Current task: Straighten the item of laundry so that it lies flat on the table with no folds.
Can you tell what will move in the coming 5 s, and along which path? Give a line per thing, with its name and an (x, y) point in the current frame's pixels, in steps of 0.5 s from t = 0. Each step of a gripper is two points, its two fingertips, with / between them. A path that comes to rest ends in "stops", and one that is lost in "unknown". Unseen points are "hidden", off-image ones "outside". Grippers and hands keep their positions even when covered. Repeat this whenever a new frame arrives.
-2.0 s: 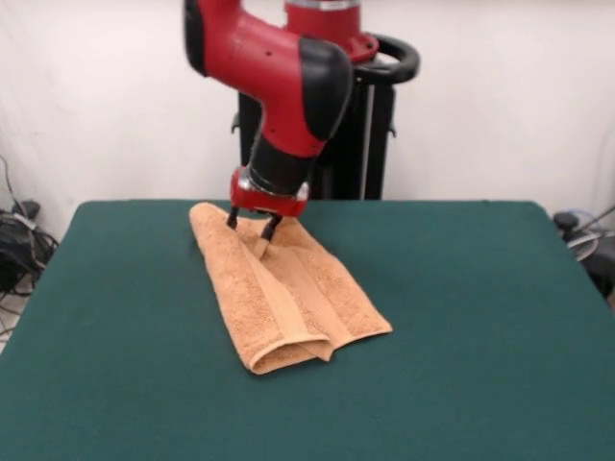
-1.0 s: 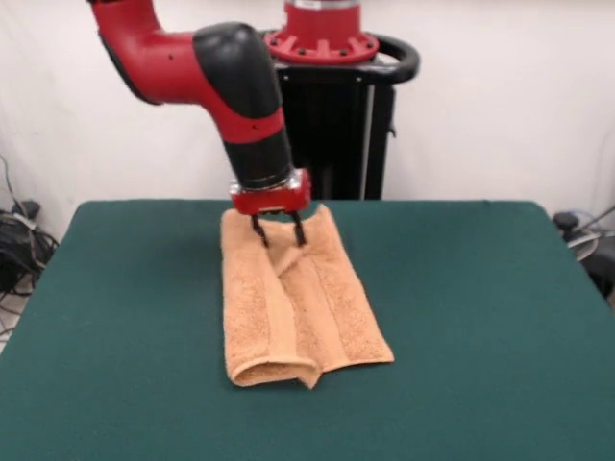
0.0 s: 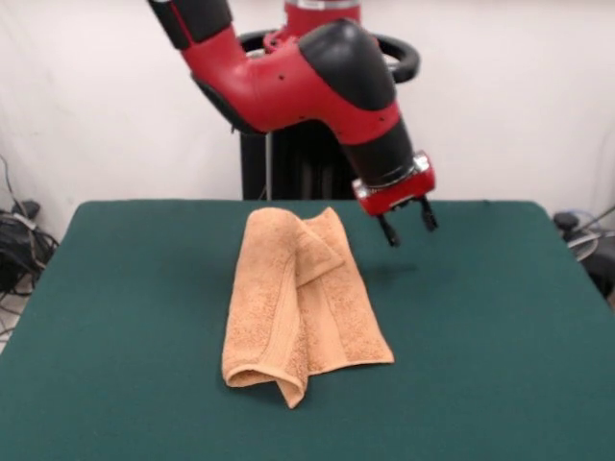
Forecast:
gripper: (433, 226)/(408, 238) (409, 247)/(386, 254) (359, 261)/(332, 265) (315, 240)/(286, 242) (266, 181)/(234, 180) (147, 147)/(114, 142) (125, 199)/(90, 195) (147, 269)/(112, 268) (154, 308)/(119, 308) (153, 342)/(119, 344) (137, 385)/(99, 387)

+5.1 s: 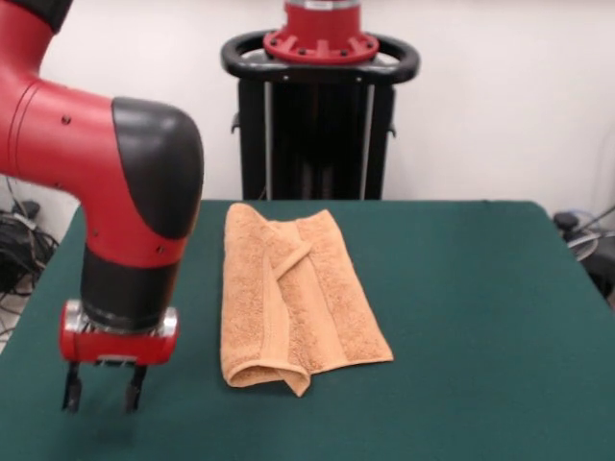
gripper: (130, 399)/(90, 400) (102, 451)/(59, 452) (103, 449)/(61, 449) (105, 448)/(64, 448) (117, 442)/(76, 442) (121, 446)/(80, 445) (135, 442)/(94, 441) (228, 419)/(191, 421) (282, 389)/(247, 393) (300, 388)/(265, 393) (302, 384)/(269, 389)

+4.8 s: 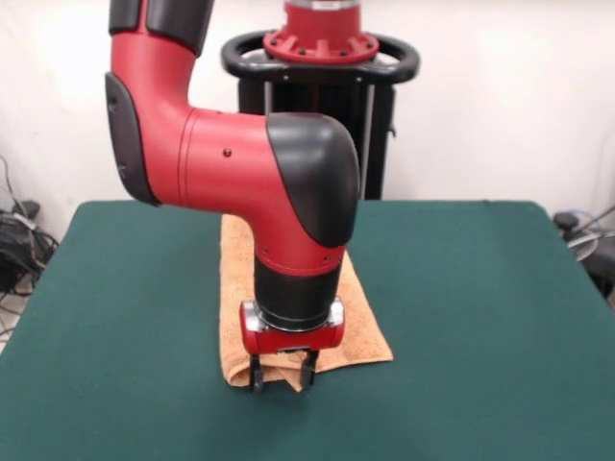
orange towel: (295, 301) (295, 301) (295, 301) (294, 300) (293, 299) (293, 299) (293, 299) (293, 299) (294, 297) (291, 290) (284, 278)
gripper: (302, 384)/(268, 388) (299, 386)/(265, 390) (296, 389)/(262, 393) (295, 389)/(261, 392) (285, 376)/(250, 378) (288, 367)/(252, 368) (286, 363)/(251, 364) (286, 362)/(251, 364) (300, 364)/(266, 366) (305, 361)/(272, 364) (294, 341)/(263, 345)

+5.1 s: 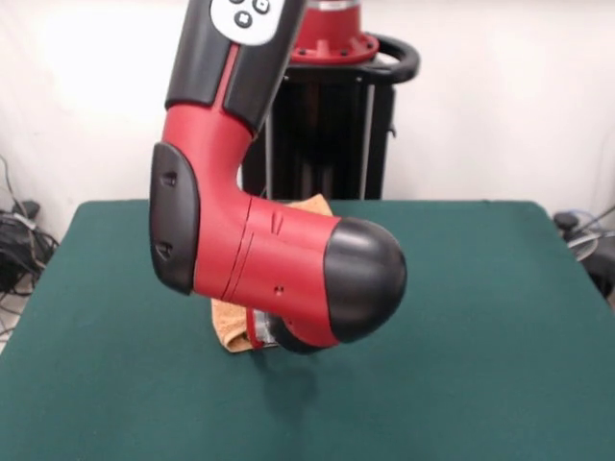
orange towel: (283, 275) (281, 274) (280, 274) (279, 274) (277, 275) (277, 275) (277, 275) (278, 269) (273, 250) (267, 250) (257, 247)
gripper: (290, 334)/(260, 338) (285, 332)/(262, 335) (270, 335)/(270, 335) (252, 343)/(252, 343) (206, 358)/(206, 358) (184, 352)/(184, 352) (211, 349)/(211, 349) (253, 300)/(253, 300) (248, 202)/(248, 202) (219, 216)/(219, 216) (180, 238)/(180, 238)

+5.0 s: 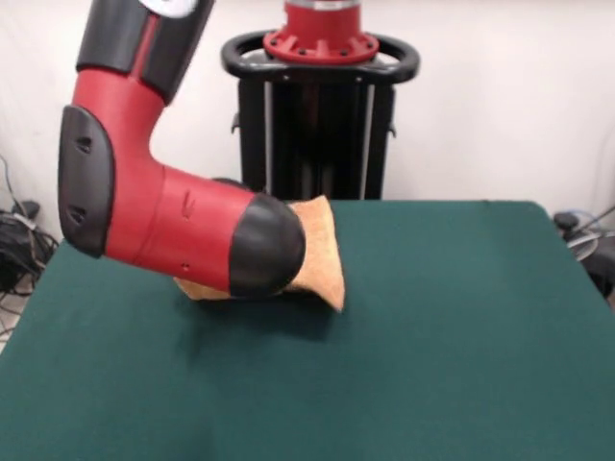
orange towel: (257, 247) (223, 274) (216, 279) stops
gripper: (179, 238)/(179, 238) (42, 242)/(42, 242) outside (1, 267)/(1, 267) (67, 307)/(67, 307) (67, 304)/(67, 304) (144, 328)/(144, 328) (159, 334)/(159, 334) (180, 334)/(145, 336) (187, 333)/(152, 335) (214, 312)/(179, 315)

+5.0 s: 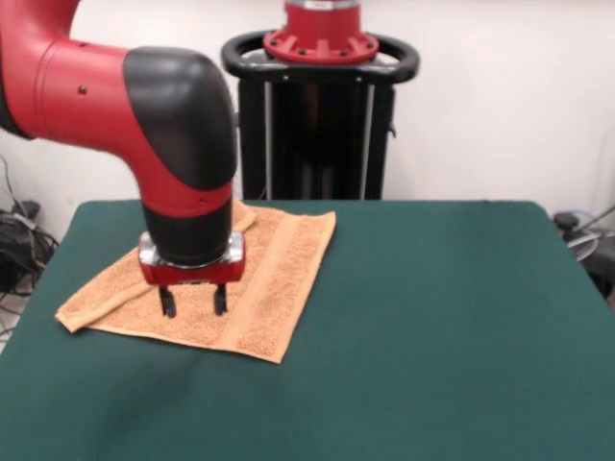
gripper: (215, 311)/(181, 314) (261, 310)/(227, 314) (295, 352)/(262, 358) (294, 368)/(262, 373) (283, 351)/(252, 356) (281, 353)/(250, 357) (275, 357)/(271, 357) stops

